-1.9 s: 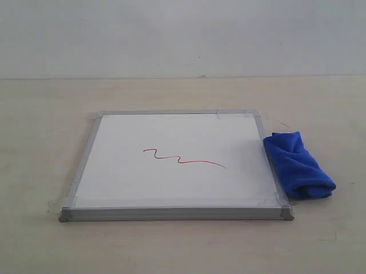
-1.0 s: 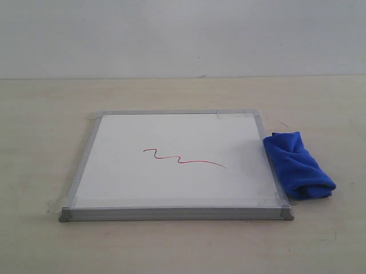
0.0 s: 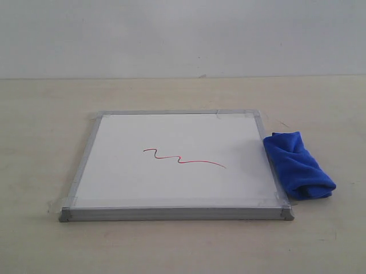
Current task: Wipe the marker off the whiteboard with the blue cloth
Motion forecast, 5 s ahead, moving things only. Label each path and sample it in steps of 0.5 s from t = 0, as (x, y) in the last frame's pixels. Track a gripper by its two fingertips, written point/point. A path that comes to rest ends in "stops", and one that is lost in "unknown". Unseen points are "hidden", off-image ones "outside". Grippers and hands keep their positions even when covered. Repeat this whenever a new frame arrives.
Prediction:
blue cloth: (299, 166) (299, 166) (299, 166) (299, 166) (299, 166) (299, 166) (299, 166) (297, 153) (224, 124) (165, 153) (150, 154)
robot's right gripper: outside outside outside (333, 73)/(337, 73) (297, 105)/(326, 103) (283, 142)/(317, 141) (277, 161)/(310, 160) (290, 166)/(292, 166) (227, 108)/(229, 108) (149, 147)/(151, 147) (141, 150)/(142, 150)

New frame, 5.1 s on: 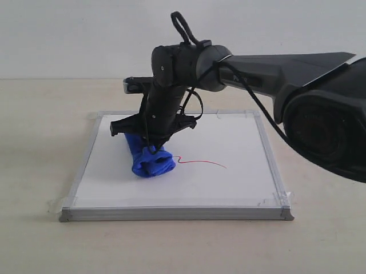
blue cloth: (148, 152) (162, 150) (128, 153) (134, 147) (148, 147) (147, 151) (154, 150) (174, 144) (167, 155) (170, 158) (252, 161)
robot's right gripper: (149, 149)/(150, 148) (164, 142)/(166, 141) (170, 136)/(172, 136) (157, 133)/(158, 133) (130, 142)/(131, 141) (155, 145)/(156, 144) (147, 150)/(149, 150) (181, 140)/(183, 140) (159, 163)/(160, 162) (169, 160)/(170, 159) (248, 163)/(249, 163)

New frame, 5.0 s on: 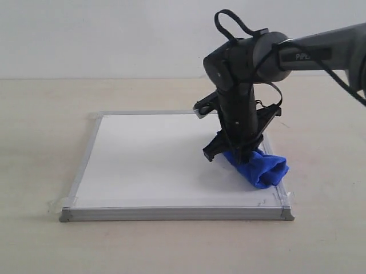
blue cloth: (252, 161) (236, 168) (258, 166) (295, 155) (296, 161) (299, 161) (296, 161) (297, 160) stops
robot's right gripper: (248, 163)/(249, 163) (215, 176)/(216, 175) (264, 151)/(266, 151) (289, 147)/(290, 147) (293, 151)/(294, 151) (293, 153)/(294, 153) (289, 154)/(291, 154) (280, 161)/(326, 157) (325, 105)/(326, 105) (322, 99)/(322, 99) (343, 122)/(343, 122)

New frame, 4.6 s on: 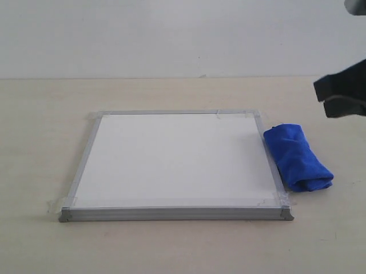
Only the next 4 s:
robot's right gripper: (330, 109)/(330, 109) (343, 119)/(343, 119) outside outside outside outside stops

